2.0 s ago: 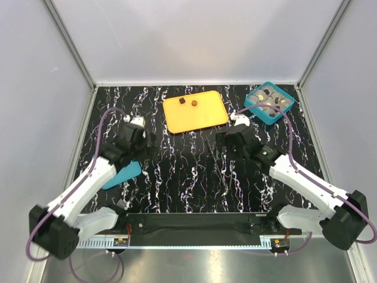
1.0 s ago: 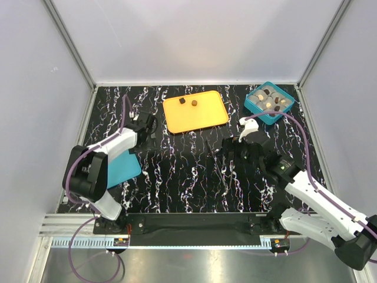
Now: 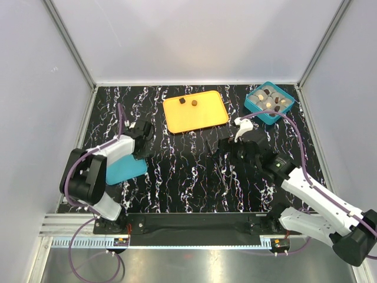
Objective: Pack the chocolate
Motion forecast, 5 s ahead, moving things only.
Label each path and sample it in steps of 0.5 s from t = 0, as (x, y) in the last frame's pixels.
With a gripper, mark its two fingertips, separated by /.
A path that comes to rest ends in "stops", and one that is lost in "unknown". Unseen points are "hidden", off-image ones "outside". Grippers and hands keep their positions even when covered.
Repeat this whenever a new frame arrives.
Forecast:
teal square lid: (123, 165) (138, 148) (152, 147) (170, 152) (185, 155) (196, 148) (189, 134) (197, 87) (252, 66) (272, 73) (273, 80)
robot's left gripper: (144, 157)/(144, 157) (155, 147)/(155, 147) (165, 151)/(165, 151) (177, 160)/(177, 160) (186, 163)/(186, 163) (195, 153)/(195, 153) (182, 113)/(186, 115) (134, 100)/(146, 98) (151, 107)/(171, 106) (159, 113)/(178, 113) (161, 116)/(180, 116)
robot's right gripper: (213, 156)/(231, 151) (196, 135)/(212, 125) (214, 109)/(226, 91) (219, 125)/(220, 102) (215, 132)/(212, 109) (206, 141)/(201, 124) (204, 132)/(203, 130) (205, 83)/(205, 82) (259, 71)/(261, 71) (281, 76)/(282, 77) (281, 82)/(282, 83)

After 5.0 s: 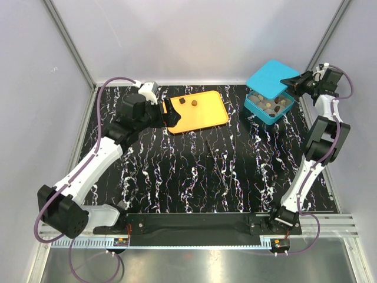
teal square lid: (273, 80) (271, 84) (269, 89) (268, 94) (269, 96) (271, 90) (274, 88) (278, 88) (273, 92) (267, 93) (263, 95)
teal chocolate box: (269, 103) (269, 103) (269, 103) (269, 103) (271, 104) (271, 104) (272, 104) (271, 104) (268, 105) (264, 104) (260, 106)
robot's right gripper: (281, 82)/(282, 83) (280, 87)/(280, 88) (278, 90)/(278, 92) (276, 98)/(276, 99) (279, 98)/(279, 100) (279, 94)/(279, 95) (283, 88)/(283, 90) (286, 91)/(287, 93) (279, 94)/(280, 95) (273, 93)/(273, 94) (271, 96)/(271, 97)

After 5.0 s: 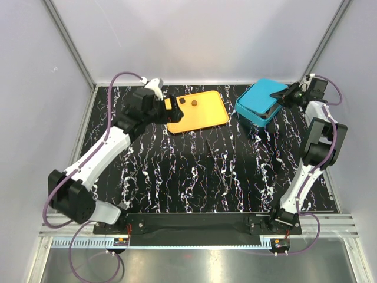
teal square lid: (263, 96) (263, 86) (260, 92) (262, 96) (261, 98) (261, 100) (262, 101) (264, 100) (266, 99) stops
robot's left gripper: (164, 115)/(182, 114) (178, 98)/(195, 96) (179, 99)/(196, 97) (179, 101)/(196, 98) (179, 101)/(196, 99) stops
robot's right gripper: (271, 96)/(271, 97) (271, 87)/(271, 88) (268, 94)/(268, 96) (273, 97)/(273, 98) (271, 99)/(271, 100) (270, 102)/(270, 104) (273, 103)/(273, 105) (274, 101)/(274, 102) (277, 101)/(276, 103) (276, 104)/(275, 106) (277, 106)/(277, 107)

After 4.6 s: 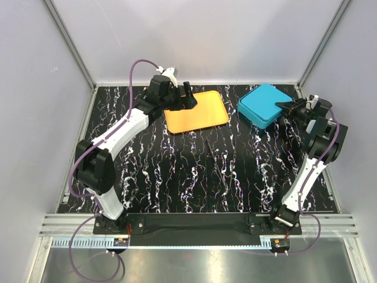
robot's right gripper: (276, 104)/(276, 106) (278, 105)/(277, 106) (278, 98)/(278, 99) (272, 99)/(272, 101) (272, 103)/(271, 104) (273, 105)/(273, 106) (276, 105)/(276, 107) (277, 107)/(277, 110) (278, 109)/(278, 110) (279, 112)/(279, 114) (280, 113)/(280, 116)

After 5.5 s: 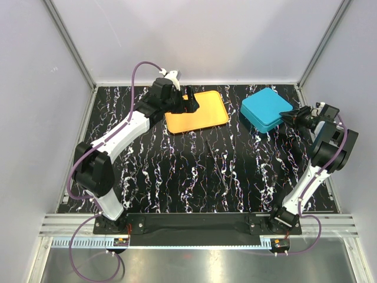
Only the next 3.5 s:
robot's left gripper: (180, 106)/(198, 105) (181, 106)/(199, 106) (181, 106)/(199, 105) (181, 106)/(198, 106) (172, 108)/(190, 108) (159, 116)/(178, 118) (153, 119)/(173, 121) (148, 118)/(168, 121)
robot's right gripper: (281, 114)/(281, 117) (283, 117)/(283, 121) (286, 118)/(287, 122) (280, 105)/(280, 105) (268, 105)/(268, 105) (254, 104)/(255, 104) (256, 97)/(257, 97) (256, 87)/(265, 98)

